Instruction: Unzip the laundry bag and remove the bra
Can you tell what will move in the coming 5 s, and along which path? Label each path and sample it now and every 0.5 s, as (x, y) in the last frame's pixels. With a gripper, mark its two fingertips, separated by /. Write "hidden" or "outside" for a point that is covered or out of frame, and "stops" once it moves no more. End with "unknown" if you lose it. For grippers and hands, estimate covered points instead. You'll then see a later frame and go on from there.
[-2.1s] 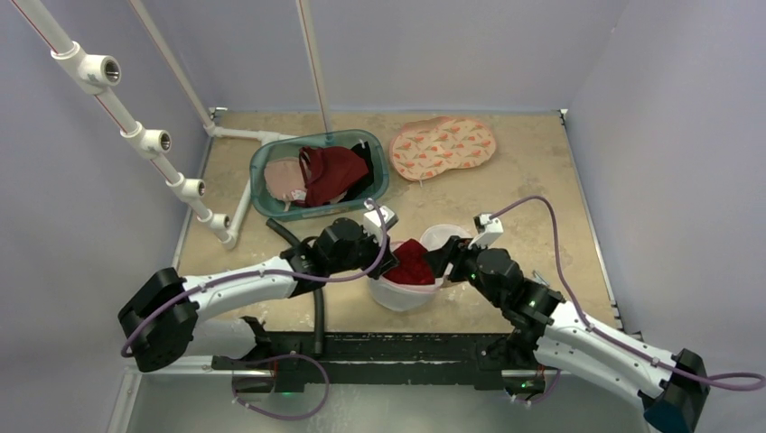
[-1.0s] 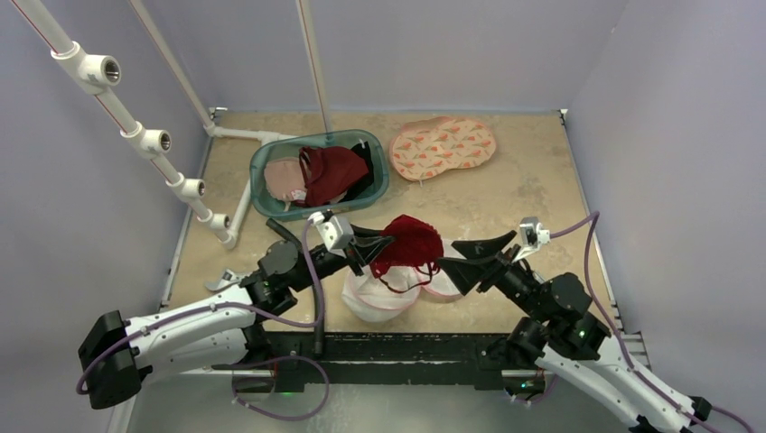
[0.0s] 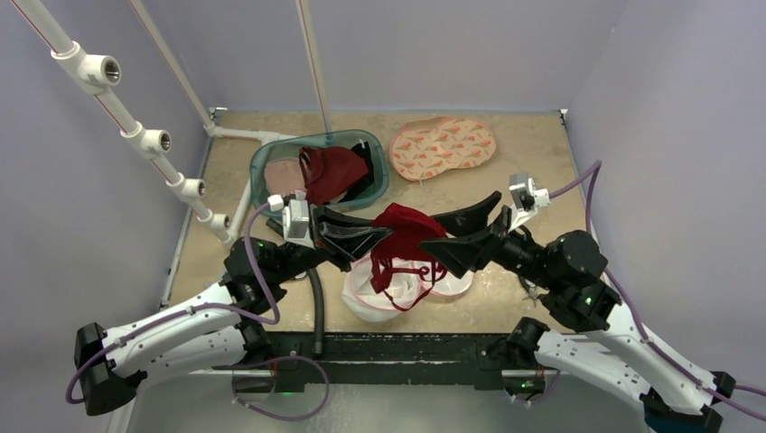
dark red bra: (407, 240) (411, 242) (422, 244) (418, 233) (416, 231) (416, 228) (420, 223) (420, 222) (407, 206) (386, 185) (351, 154)
robot's left gripper: (392, 224)/(393, 226) (390, 212)/(399, 236) (396, 226)/(404, 259) (394, 218)/(402, 242) (396, 216)/(405, 244) (401, 218)/(406, 240) (404, 224)/(407, 234) (402, 220)/(405, 234) (405, 225)/(405, 226) (373, 191)/(374, 192) (330, 142)/(332, 142)
robot's right gripper: (419, 239)/(427, 217) (422, 228)/(423, 228) (436, 231)/(436, 230) (432, 220)/(432, 220) (431, 219)/(431, 218) (430, 217)/(430, 217) (437, 212)/(437, 212) (435, 212)/(435, 212) (431, 224)/(442, 206) (469, 236)/(484, 211) (452, 252)/(471, 239)

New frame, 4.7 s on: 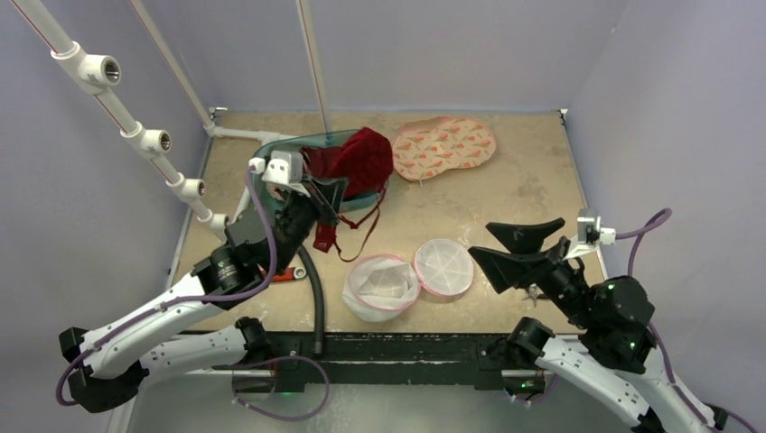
dark red bra: (359, 169) (347, 147) (311, 140) (297, 144) (304, 137) (310, 144) (313, 155) (311, 165) (305, 172) (299, 177) (297, 179)
robot's left gripper: (345, 176)/(347, 176) (337, 141)/(340, 141) (295, 136)/(297, 135) (291, 149)/(292, 148) (294, 149)/(296, 149) (297, 136)/(299, 136) (303, 165)/(304, 165) (304, 175)/(306, 175) (281, 181)/(305, 177) (276, 157)/(298, 154) (303, 163)/(310, 161)
robot's right gripper: (471, 244)/(487, 222) (441, 255)/(461, 244) (425, 270)/(443, 260) (426, 272)/(441, 260) (428, 273)/(442, 261) (427, 274)/(442, 262) (426, 274)/(442, 263) stops

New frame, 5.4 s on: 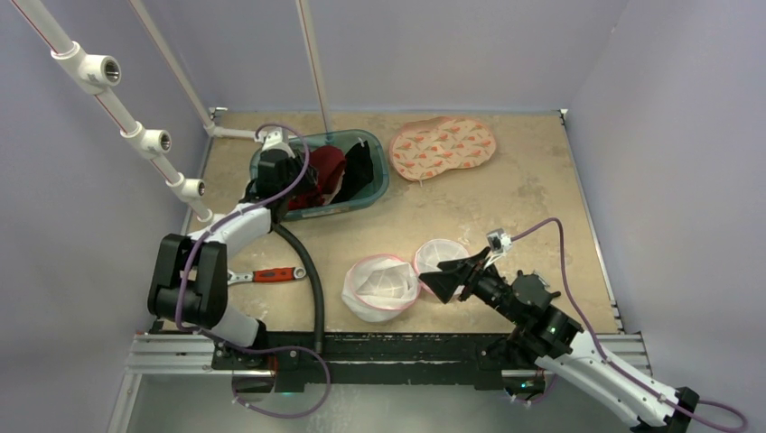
white mesh laundry bag with pink trim: (405, 281) (405, 281) (405, 281) (404, 281) (402, 276) (402, 263) (401, 258) (394, 261) (393, 258) (390, 263) (385, 271)
robot's left gripper: (309, 174)/(316, 171) (332, 174)/(356, 174) (326, 235)/(357, 237) (331, 244)/(358, 245) (334, 248)/(361, 250) (336, 251)/(362, 252) (336, 245)/(363, 246) (359, 227)/(386, 230) (383, 232)/(412, 258) (404, 251)/(426, 280) (413, 251)/(414, 252)
robot's right gripper: (420, 274)/(437, 264) (435, 251)/(460, 258) (460, 242)/(482, 261) (457, 257)/(479, 276) (462, 264)/(466, 267) (465, 227)/(465, 227) (448, 223)/(448, 223) (440, 218)/(440, 218) (437, 219)/(437, 219) (435, 227)/(435, 227) (426, 226)/(438, 228)

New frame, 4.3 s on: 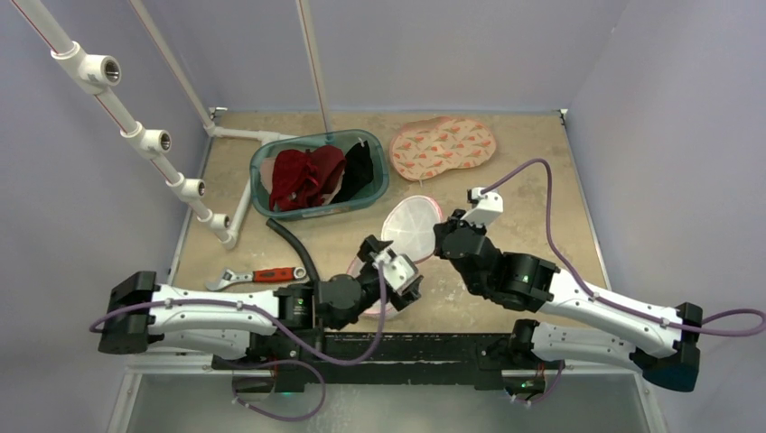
white mesh laundry bag with pink trim: (393, 260) (388, 268) (383, 276) (376, 283) (377, 293) (376, 295) (375, 292) stops
robot's left gripper: (396, 241)/(422, 275) (406, 248)/(419, 261) (406, 253)/(407, 254) (371, 264)/(372, 265) (366, 265)/(367, 265) (355, 272)/(368, 271) (353, 273)/(372, 275) (351, 273)/(369, 275) (351, 276)/(369, 278) (344, 274)/(361, 274) (340, 276)/(356, 276)
robot's right gripper: (437, 224)/(437, 224) (432, 229)/(432, 229) (431, 222)/(457, 226) (419, 251)/(435, 246) (397, 285)/(413, 276) (399, 289)/(416, 280) (402, 306)/(416, 299) (410, 304)/(416, 304) (424, 272)/(431, 273) (414, 251)/(429, 251) (379, 283)/(393, 282)

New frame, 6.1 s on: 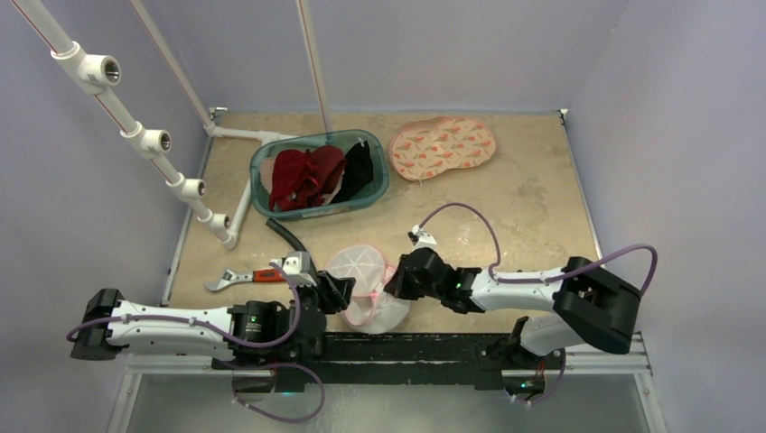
white mesh laundry bag with pink trim: (370, 289) (388, 273) (392, 269) (392, 269) (392, 269) (385, 263) (384, 261) (383, 261) (383, 260) (390, 253) (394, 232)
robot's left gripper: (337, 278)/(353, 277) (337, 278)/(353, 278) (339, 279)/(355, 279) (344, 280)/(359, 280) (348, 282)/(368, 283) (349, 289)/(368, 290) (350, 287)/(369, 288) (347, 288)/(365, 288) (345, 288)/(363, 288) (343, 284)/(361, 284) (332, 259)/(348, 258)
robot's right gripper: (385, 287)/(385, 287) (405, 253)/(405, 253) (411, 261)/(428, 259) (403, 260)/(418, 269) (401, 269)/(416, 279) (392, 256)/(412, 257) (387, 234)/(406, 235) (390, 253)/(406, 254) (397, 256)/(398, 256) (396, 235)/(396, 235) (401, 204)/(401, 204)

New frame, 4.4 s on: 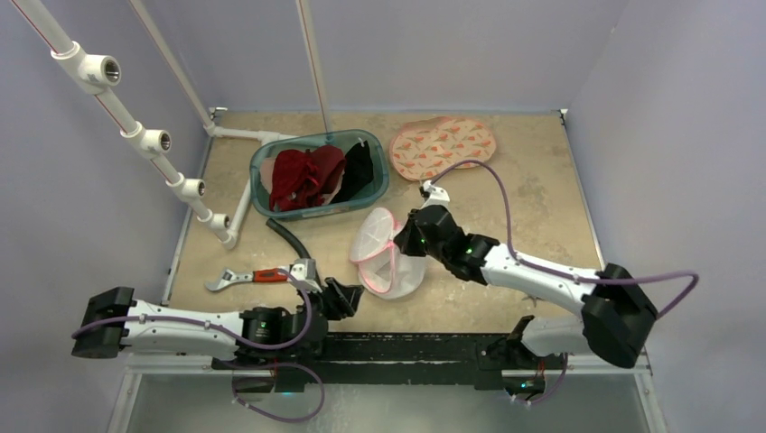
white mesh laundry bag with pink trim: (388, 254) (396, 240) (390, 202) (415, 240) (407, 247) (405, 248) (407, 248) (409, 248) (413, 244) (418, 240) (420, 238)
robot's left gripper: (344, 285)/(362, 285) (337, 268)/(354, 267) (321, 254)/(339, 252) (324, 261)/(343, 259) (328, 267)/(347, 266) (344, 273)/(367, 273) (358, 269)/(380, 268) (363, 270)/(380, 270) (385, 263)/(386, 263) (400, 248)/(401, 248) (398, 248)/(399, 248)
robot's right gripper: (396, 238)/(396, 238) (403, 216)/(403, 216) (413, 195)/(413, 195) (412, 205)/(412, 205) (422, 247)/(422, 247) (435, 249)/(435, 249) (435, 248)/(447, 250) (430, 229)/(448, 229) (429, 236)/(447, 235) (411, 244)/(432, 239) (416, 241)/(439, 236)

